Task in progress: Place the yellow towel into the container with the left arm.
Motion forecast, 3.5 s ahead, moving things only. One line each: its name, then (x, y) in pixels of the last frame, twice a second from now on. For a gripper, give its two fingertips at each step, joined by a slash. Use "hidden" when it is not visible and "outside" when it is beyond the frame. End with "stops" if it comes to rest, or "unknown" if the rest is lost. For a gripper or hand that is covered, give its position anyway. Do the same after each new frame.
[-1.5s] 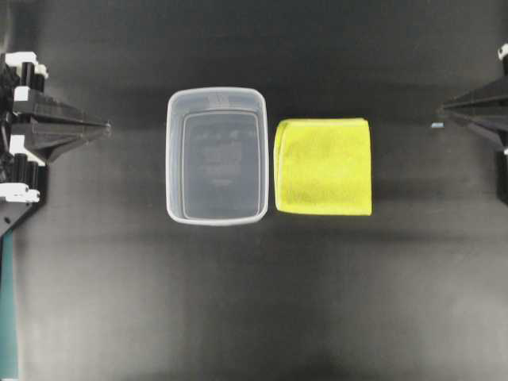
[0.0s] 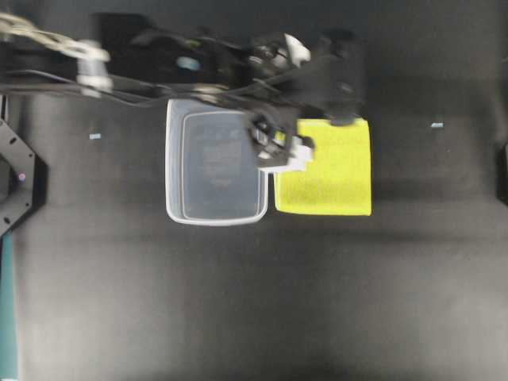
yellow towel: (323, 167) (323, 167) (324, 167) (324, 160) (286, 155) (248, 149) (227, 153) (222, 159)
robot's left gripper: (320, 89)/(322, 148) (332, 125)/(329, 175) (329, 143)/(323, 187) (332, 156)/(331, 164) (291, 114)/(289, 124) (230, 128)/(229, 137) (220, 138)/(219, 147) (222, 113)/(219, 166)

